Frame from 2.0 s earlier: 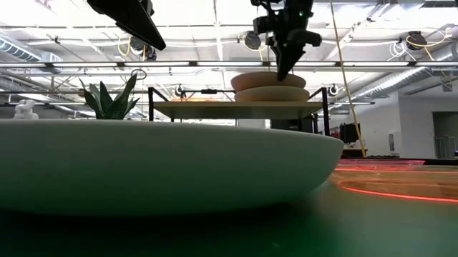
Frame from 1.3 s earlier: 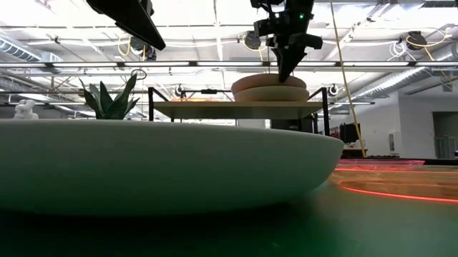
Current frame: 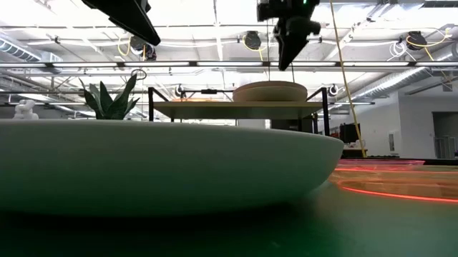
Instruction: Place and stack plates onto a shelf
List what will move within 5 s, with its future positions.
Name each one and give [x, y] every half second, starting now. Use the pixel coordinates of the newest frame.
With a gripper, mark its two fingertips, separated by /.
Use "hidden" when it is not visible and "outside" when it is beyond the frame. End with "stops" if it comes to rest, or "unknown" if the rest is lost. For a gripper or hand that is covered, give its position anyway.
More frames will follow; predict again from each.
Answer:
robot's left gripper: [159, 44]/[151, 37] [144, 64]/[134, 61] [116, 122]/[101, 125] [115, 139]/[100, 146] [121, 163]/[106, 174] [124, 170]/[117, 175] [122, 167]/[121, 168] [151, 113]/[151, 113] [182, 68]/[182, 68] [187, 67]/[187, 68] [189, 81]/[189, 81]
robot's right gripper: [282, 65]/[281, 65] [281, 22]/[281, 24] [295, 49]/[293, 52] [301, 70]/[298, 72] [296, 63]/[292, 66] stops

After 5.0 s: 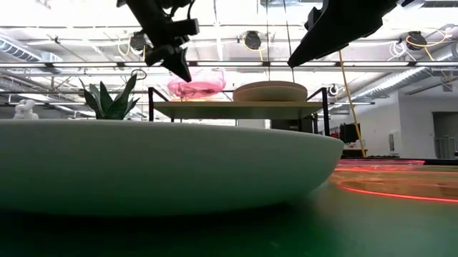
translucent pink plate: [197, 84] [195, 92] [195, 98] [195, 101] stops
pale green plate: [143, 167] [143, 167] [143, 167] [143, 167] [143, 167] [143, 167] [143, 167] [143, 167] [144, 167] [152, 167] [158, 167]
robot's left gripper: [189, 81]/[189, 81] [189, 86]/[189, 86] [189, 86]/[188, 88] [188, 83]/[188, 84] [164, 67]/[161, 66] [130, 24]/[122, 20] [81, 18]/[63, 12] [51, 16]/[22, 5] outside outside [46, 130]/outside
robot's right gripper: [295, 61]/[292, 65] [295, 61]/[292, 64] [295, 61]/[292, 64] [295, 61]/[292, 64] [298, 62]/[295, 66] [307, 59]/[303, 66] outside/[299, 8] [343, 28]/[333, 47] [349, 43]/[338, 61] stops

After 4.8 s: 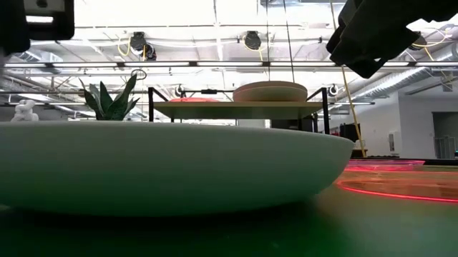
pale green plate: [158, 167] [158, 167] [137, 121] [177, 96] [193, 125] [203, 135] [209, 136] [215, 138] [230, 114] [264, 62] [260, 47]
robot's left gripper: outside [41, 138]/outside [15, 193]/outside [75, 138]/[72, 139] [120, 143]/[118, 144] [137, 147]/[136, 148] [142, 148]/[140, 149] [155, 138]/[150, 141] [181, 69]/[157, 98] [154, 56]/[138, 66] [142, 63]/[125, 66]
robot's right gripper: [350, 43]/[338, 60] [348, 45]/[335, 60] [344, 44]/[331, 60] [312, 6]/[299, 24] [284, 82]/[276, 82] [277, 106]/[265, 102] [264, 138]/[255, 132] [265, 138]/[264, 138] [269, 111]/[269, 111] [293, 46]/[293, 46] [279, 43]/[279, 43]

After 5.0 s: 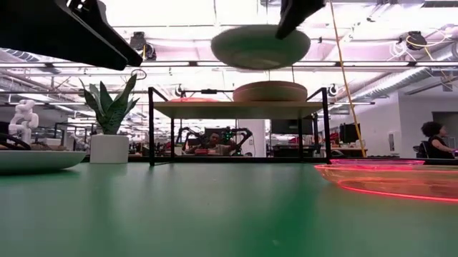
pale green plate: [260, 47] [264, 58] [268, 69] [271, 80] [271, 85] stops
robot's left gripper: [142, 63]/[125, 66] [140, 65]/[124, 65] [136, 72]/[118, 72] [135, 73]/[117, 73] [131, 72]/[109, 71] [131, 72]/[109, 71] [131, 72]/[110, 71] [131, 72]/[111, 71] [147, 65]/[116, 64] [199, 53]/[167, 67] [262, 96]/[222, 133]
robot's right gripper: [279, 43]/[279, 43] [279, 69]/[278, 69] [277, 73]/[277, 73] [278, 77]/[278, 77] [276, 82]/[276, 82] [276, 80]/[274, 78] [274, 62]/[273, 58] [284, 26]/[283, 30] outside/[315, 6] [359, 40]/[350, 52] [361, 36]/[352, 51]

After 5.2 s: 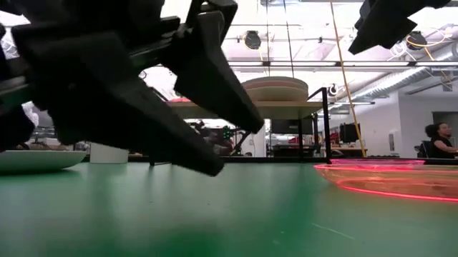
translucent orange plate: [414, 181] [414, 181] [414, 181] [414, 182] [414, 181] [417, 169] [422, 154] [380, 140] [296, 67] [243, 43] [220, 45]
robot's left gripper: [257, 122]/[219, 161] [274, 111]/[238, 156] [306, 100]/[283, 139] [333, 124]/[310, 166] [335, 130]/[309, 159] [343, 168]/[319, 194] [331, 183]/[330, 184] [298, 149]/[298, 150] [239, 79]/[238, 79] [205, 42]/[204, 42] [193, 42]/[193, 42]
robot's right gripper: [361, 36]/[352, 51] [360, 35]/[351, 51] [363, 43]/[354, 56] [367, 49]/[357, 62] [367, 49]/[358, 62] [368, 50]/[358, 62] [367, 49]/[358, 62] [355, 28]/[348, 42] [329, 20]/[329, 30] [318, 6]/[319, 16] [317, 3]/[318, 13]

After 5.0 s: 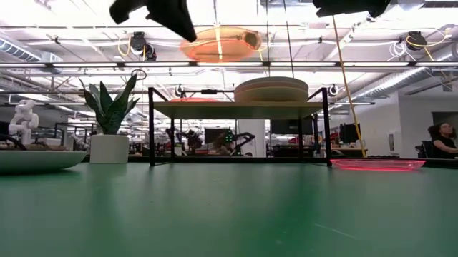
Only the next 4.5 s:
translucent orange plate: [220, 45] [210, 62] [200, 79] [197, 88] [195, 90] [196, 91] [196, 96] [196, 99] stops
robot's left gripper: [193, 42]/[193, 42] [186, 63]/[186, 63] [192, 76]/[192, 76] [192, 84]/[192, 84] [191, 86]/[191, 86] [191, 87]/[191, 87] [190, 91]/[190, 92] [189, 87]/[188, 89] [174, 66]/[173, 68] [129, 44]/[126, 43]

